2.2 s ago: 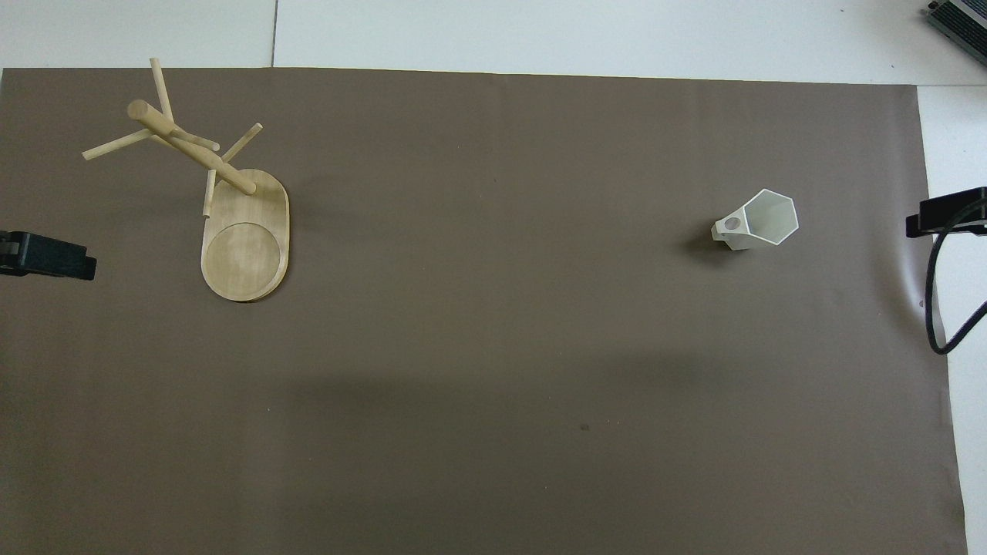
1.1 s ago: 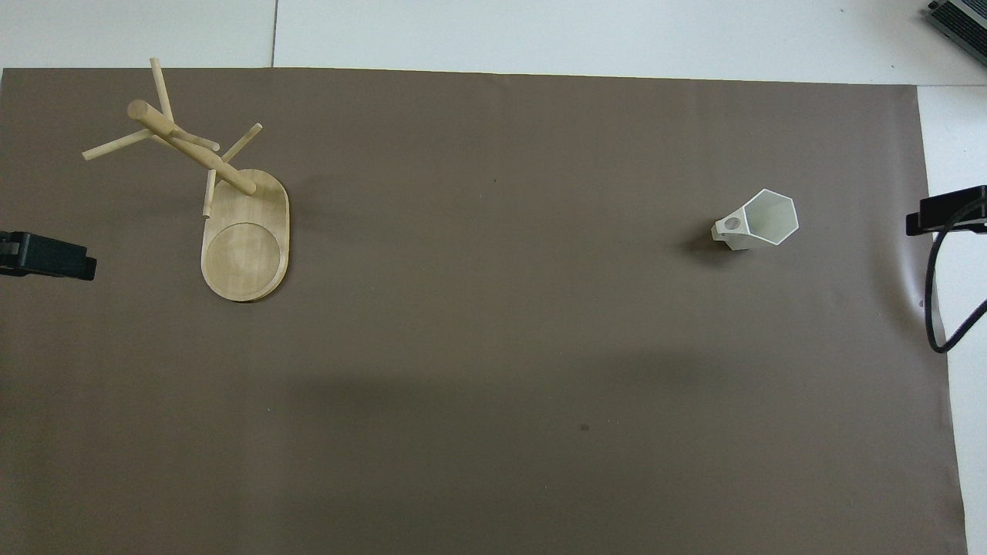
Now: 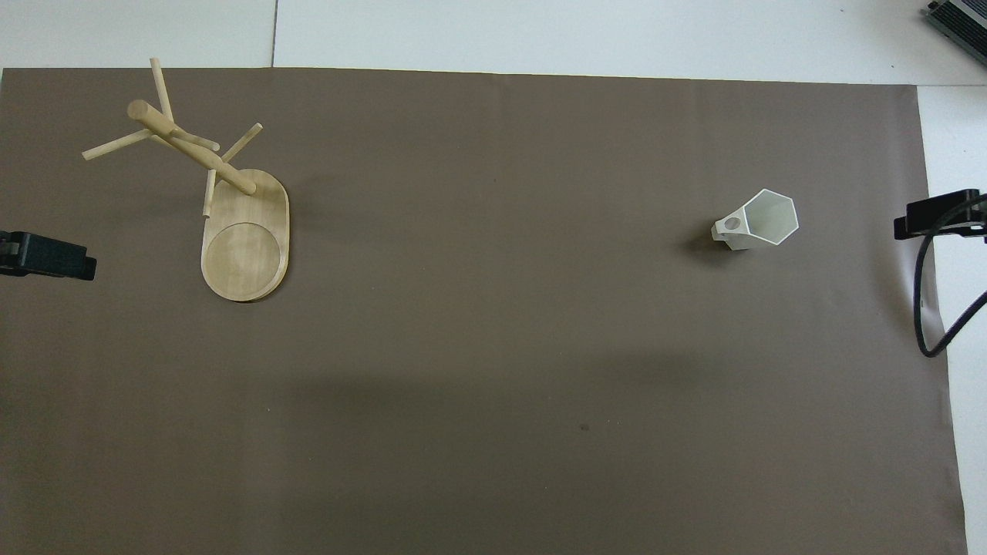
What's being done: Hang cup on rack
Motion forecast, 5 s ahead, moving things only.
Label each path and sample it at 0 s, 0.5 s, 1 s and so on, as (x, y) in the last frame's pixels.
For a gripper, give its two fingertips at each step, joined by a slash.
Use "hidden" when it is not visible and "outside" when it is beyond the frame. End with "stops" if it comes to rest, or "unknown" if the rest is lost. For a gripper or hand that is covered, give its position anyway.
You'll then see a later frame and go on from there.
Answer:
robot's right gripper: (985, 233)/(902, 229) (985, 233)/(901, 229) (983, 237)/(900, 233) (984, 239)/(900, 235) (969, 253)/(891, 253) (960, 251)/(884, 249) (897, 242)/(831, 239) (858, 224)/(798, 224) (844, 211)/(786, 212) (825, 212)/(769, 214) (817, 211)/(761, 217)

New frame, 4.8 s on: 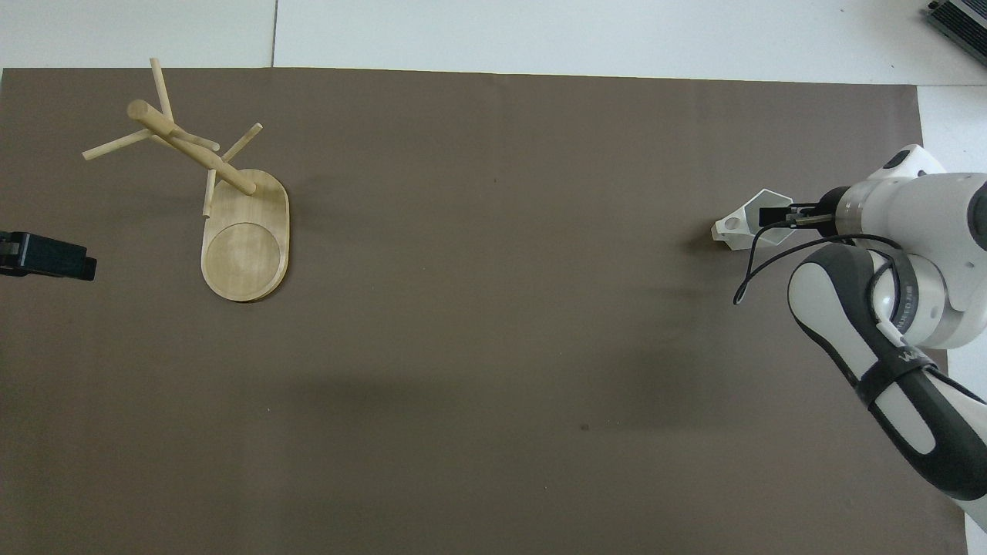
white faceted cup: (757, 220) (757, 220) (757, 220) (761, 218) (766, 215) (764, 208) (686, 180) (569, 172) (489, 185) (377, 200) (336, 215)
robot's left gripper: (81, 268)/outside (81, 268)/outside (81, 268)/outside (81, 268)/outside (82, 268)/outside (83, 274)/outside (115, 306)/(30, 320) (129, 331)/(66, 381) (179, 286)/(158, 366) (223, 228)/(236, 312) (267, 223)/(284, 306)
robot's right gripper: (816, 212)/(760, 217) (810, 211)/(768, 216) (799, 211)/(780, 213) (796, 212)/(784, 213) (791, 210)/(789, 210) (803, 203)/(800, 203) (733, 176)/(731, 176) (603, 168)/(602, 168) (499, 187)/(497, 186) (424, 201)/(422, 200) (386, 218)/(384, 217)

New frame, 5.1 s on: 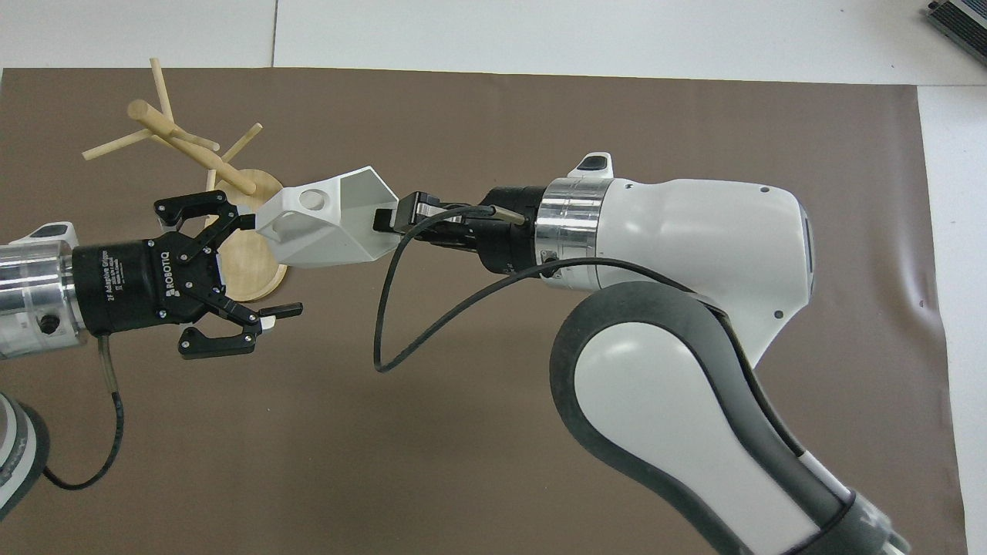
white faceted cup: (328, 219) (333, 216) (333, 216) (328, 223) (332, 221) (339, 218) (344, 217) (345, 222) (332, 227) (296, 195) (283, 178)
robot's left gripper: (277, 220)/(295, 303) (292, 212)/(318, 291) (281, 202)/(310, 277) (278, 190)/(308, 268) (289, 192)/(317, 268) (302, 202)/(323, 264) (309, 208)/(328, 265) (308, 212)/(327, 268) (294, 219)/(312, 272) (256, 206)/(284, 247) (246, 191)/(279, 219)
robot's right gripper: (383, 222)/(380, 221) (387, 220)/(384, 219) (380, 225)/(378, 224) (382, 225)/(380, 224) (384, 224)/(381, 223) (390, 221)/(387, 220) (391, 228)/(380, 224) (417, 233)/(374, 217) (594, 204)/(544, 186) (814, 225)/(740, 228) (923, 243)/(840, 237)

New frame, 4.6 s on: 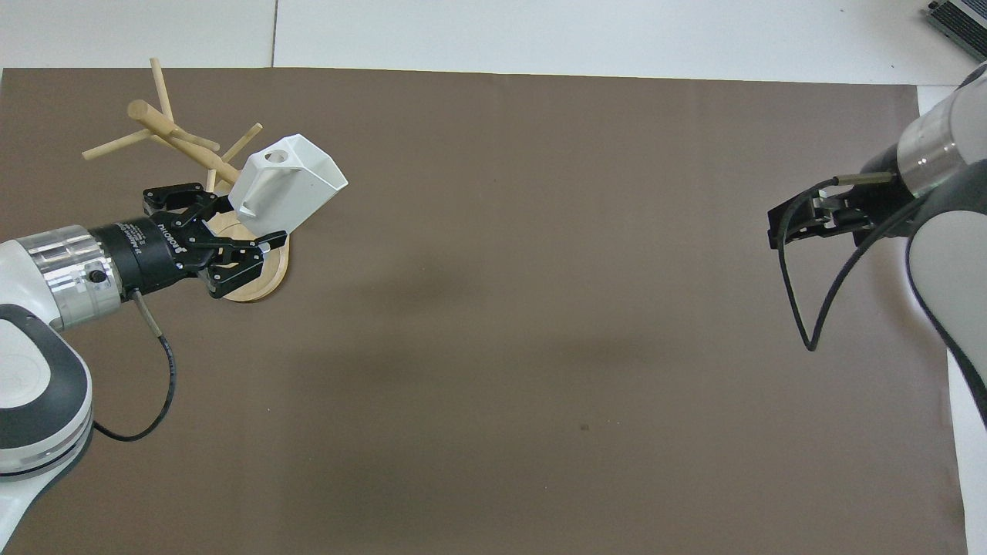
white faceted cup: (285, 185) (282, 175) (278, 168) (264, 161) (244, 154) (234, 150) (228, 149) (223, 148) stops
robot's left gripper: (249, 199)/(280, 236) (247, 191)/(281, 218) (239, 185)/(274, 210) (225, 180)/(262, 202) (209, 177)/(247, 198) (202, 176)/(241, 193) (197, 176)/(236, 190) (191, 175)/(230, 187) (188, 176)/(228, 187) (163, 176)/(219, 192) (157, 179)/(211, 212)
robot's right gripper: (842, 234)/(765, 237) (948, 246)/(865, 236) (942, 259)/(863, 247) (960, 254)/(877, 242) (960, 235)/(877, 224) stops

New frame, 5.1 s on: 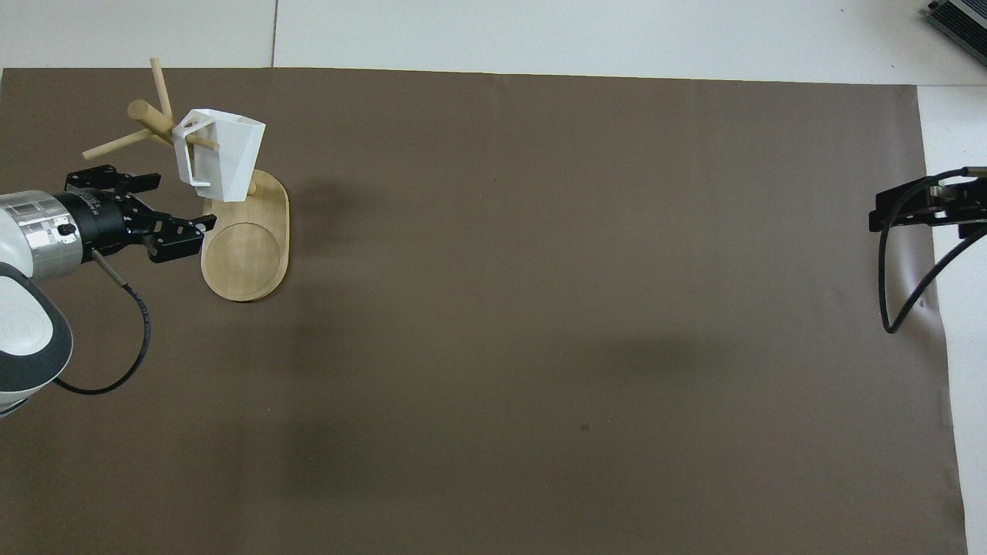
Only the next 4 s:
robot's left gripper: (155, 179)/(208, 216) (128, 192)/(170, 252) (105, 211)/(113, 290) (85, 224)/(53, 298) (97, 260)/(20, 287) (95, 280)/(6, 285) (116, 278)/(30, 280) (78, 267)/outside (108, 262)/(17, 260)
robot's right gripper: (960, 228)/(876, 222) (957, 228)/(873, 222) (959, 228)/(875, 222) (962, 228)/(877, 222) (973, 229)/(886, 223) (985, 231)/(898, 224) (983, 234)/(894, 227) stops

